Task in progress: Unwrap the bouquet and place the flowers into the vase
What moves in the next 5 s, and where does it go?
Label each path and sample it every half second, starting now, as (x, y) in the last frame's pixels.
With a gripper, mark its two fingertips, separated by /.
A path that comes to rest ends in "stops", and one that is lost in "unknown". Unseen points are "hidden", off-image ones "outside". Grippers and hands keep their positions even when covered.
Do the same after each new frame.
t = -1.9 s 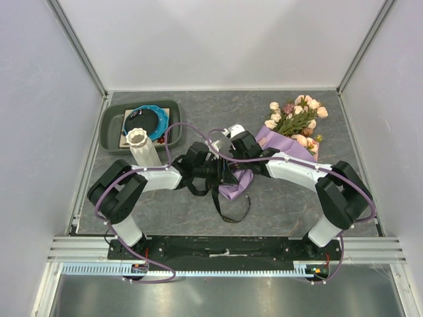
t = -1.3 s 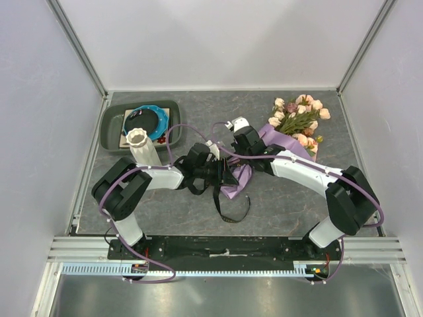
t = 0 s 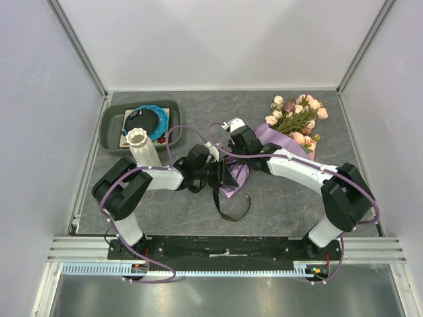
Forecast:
black ribbon: (222, 192) (222, 192) (222, 192) (227, 181) (231, 171) (246, 126) (319, 95) (358, 133) (360, 182) (313, 187) (315, 187)
purple and pink wrapping paper: (267, 158) (267, 158) (267, 158) (266, 158) (266, 158) (263, 158) (259, 159) stops
robot's left gripper: (233, 186)/(238, 185) (233, 186)/(237, 185) (233, 186)/(237, 185) (233, 186)/(237, 186) (233, 186)/(237, 186) (233, 185)/(238, 184) (236, 177)/(242, 176) (233, 170)/(238, 170) (226, 172)/(231, 173) (221, 174)/(227, 176) (220, 175)/(226, 176)
robot's right gripper: (240, 155)/(244, 153) (242, 154)/(244, 153) (243, 153)/(244, 153) (242, 146)/(242, 146) (242, 129)/(242, 129) (252, 79)/(252, 79) (370, 22)/(370, 22) outside outside (361, 111)/(361, 111) (395, 144)/(395, 144)

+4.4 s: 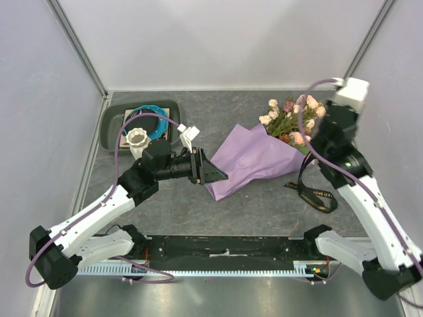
black ribbon: (313, 188) (315, 187) (317, 186) (319, 184) (338, 187) (348, 205) stops
purple and pink wrapping paper: (258, 159) (258, 159) (258, 159) (258, 159) (258, 159) (258, 159) (258, 159) (256, 160) (255, 161) (254, 158) (249, 138)
large peach peony stem: (282, 150) (282, 150) (282, 150) (282, 150) (282, 150) (282, 150) (282, 150) (282, 150) (282, 150) (281, 149) (275, 138)
cream rose stem: (284, 130) (284, 130) (284, 130) (284, 130) (284, 130) (284, 130) (284, 130) (284, 130) (284, 130) (283, 129) (281, 118)
rust orange rose stem: (279, 144) (279, 144) (279, 144) (279, 144) (279, 144) (279, 144) (279, 144) (279, 144) (279, 144) (278, 143) (272, 131)
small white rose stem: (255, 132) (255, 132) (255, 132) (255, 132) (255, 132) (255, 132) (255, 132) (255, 132) (255, 132) (254, 130) (249, 117)
mauve rose stem: (269, 131) (269, 131) (269, 131) (269, 131) (269, 131) (269, 131) (269, 131) (269, 131) (269, 131) (268, 129) (265, 118)
robot's left gripper: (222, 174)/(227, 176) (220, 175)/(227, 176) (216, 177)/(222, 180) (217, 178)/(223, 181) (215, 182)/(220, 186) (214, 186)/(219, 191) (212, 181)/(222, 188) (205, 167)/(220, 168) (209, 166)/(223, 165) (223, 163)/(227, 163) (229, 159)/(231, 159)
robot's right gripper: (354, 109)/(354, 109) (398, 143)/(398, 143) (304, 169)/(304, 169) (298, 179)/(298, 179) (326, 185)/(326, 185) (333, 203)/(334, 205) (334, 166)/(346, 184) (261, 173)/(281, 178) (276, 187)/(285, 190) (271, 178)/(280, 181) (258, 149)/(271, 152)

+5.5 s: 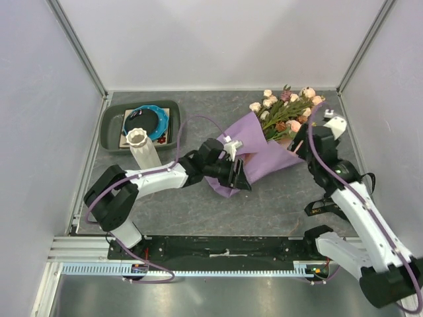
purple and pink wrapping paper: (254, 154) (261, 169) (263, 175) (255, 169) (248, 165) (246, 167) (240, 169) (238, 169) stops
robot's left gripper: (243, 186)/(251, 189) (232, 174)/(243, 180) (218, 163)/(230, 166) (206, 175)/(216, 179) (206, 170)/(217, 174) (201, 166)/(213, 170) (198, 163)/(210, 168) (205, 186)/(218, 188) stops
robot's right gripper: (294, 140)/(313, 148) (242, 157)/(258, 158) (252, 178)/(267, 179) (215, 111)/(231, 112) (213, 151)/(228, 151) (184, 165)/(195, 166) (192, 171)/(203, 174) (252, 134)/(262, 141) (260, 143)/(264, 148) (261, 140)/(263, 143) (267, 143)/(267, 143)

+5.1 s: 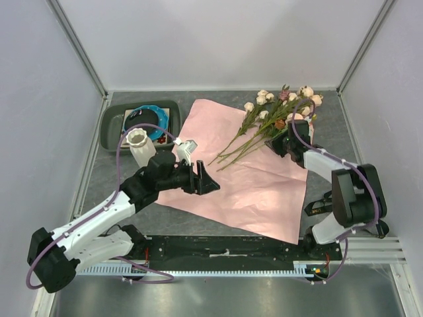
large peach peony stem: (276, 135) (285, 123) (234, 120) (224, 125) (214, 130) (208, 133) (154, 98) (114, 62) (108, 67) (113, 89) (112, 102)
robot's left gripper: (208, 183)/(219, 186) (215, 170)/(225, 173) (218, 143)/(225, 146) (217, 149)/(223, 151) (202, 149)/(211, 153) (213, 150)/(215, 151) (176, 119)/(176, 119) (123, 68)/(123, 68) (122, 77)/(122, 77) (113, 114)/(135, 105) (123, 125)/(145, 122)
robot's right gripper: (268, 143)/(268, 143) (279, 138)/(279, 138) (228, 149)/(228, 149) (215, 162)/(215, 162) (215, 163)/(215, 163) (210, 167)/(210, 167) (218, 153)/(238, 142) (229, 148)/(251, 139) (229, 149)/(251, 140) (222, 153)/(244, 145) (249, 142)/(267, 149)

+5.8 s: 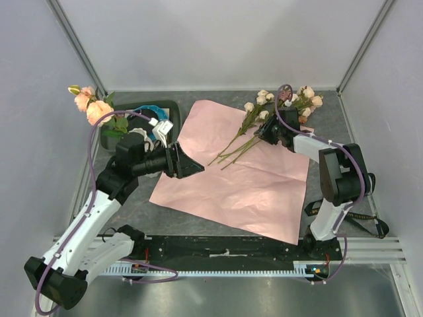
cream rose stem: (278, 120) (278, 120) (294, 87) (249, 76) (215, 110) (173, 111) (122, 85) (96, 66) (109, 78) (136, 110) (149, 117)
robot's left gripper: (195, 165)/(203, 167) (197, 166)/(204, 168) (196, 166)/(204, 169) (199, 162)/(206, 164) (204, 157)/(210, 157) (204, 144)/(205, 144) (165, 116)/(165, 116) (113, 83)/(113, 83) (120, 93)/(120, 93) (109, 115)/(138, 109) (128, 128)/(153, 129)
robot's right gripper: (256, 133)/(260, 136) (255, 132)/(256, 133) (265, 111)/(265, 111) (235, 121)/(235, 121) (211, 170)/(211, 170) (204, 183)/(204, 183) (209, 169)/(227, 156) (221, 156)/(242, 146) (222, 158)/(243, 147) (220, 160)/(241, 151) (241, 148)/(261, 152)

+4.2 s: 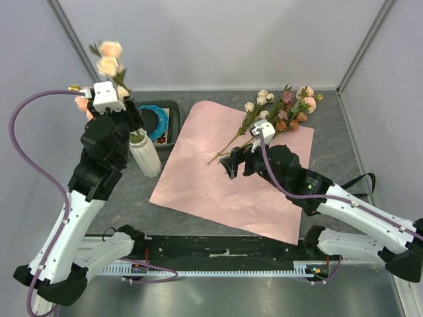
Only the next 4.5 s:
cream rose stem: (124, 96) (143, 114) (151, 118) stops
rust orange rose stem: (273, 136) (273, 136) (273, 136) (274, 136) (282, 127) (294, 105) (231, 113) (230, 117) (239, 116) (247, 116)
pale pink peony stem: (279, 120) (279, 120) (279, 120) (278, 120) (283, 123) (298, 135) stops
robot's left gripper: (115, 105)/(134, 101) (108, 122)/(136, 117) (161, 141)/(179, 146) (176, 154)/(190, 161) (178, 155)/(192, 161) (185, 152)/(197, 158) (192, 151)/(202, 156) (222, 150)/(231, 152) (237, 136)/(249, 139) (244, 136)/(258, 140)
robot's right gripper: (222, 159)/(243, 149) (223, 157)/(245, 152) (255, 145)/(269, 154) (254, 144)/(258, 147) (276, 140)/(276, 140) (280, 130)/(280, 130) (232, 145)/(232, 145) (229, 154)/(229, 154) (238, 157)/(238, 157) (242, 155)/(242, 155)

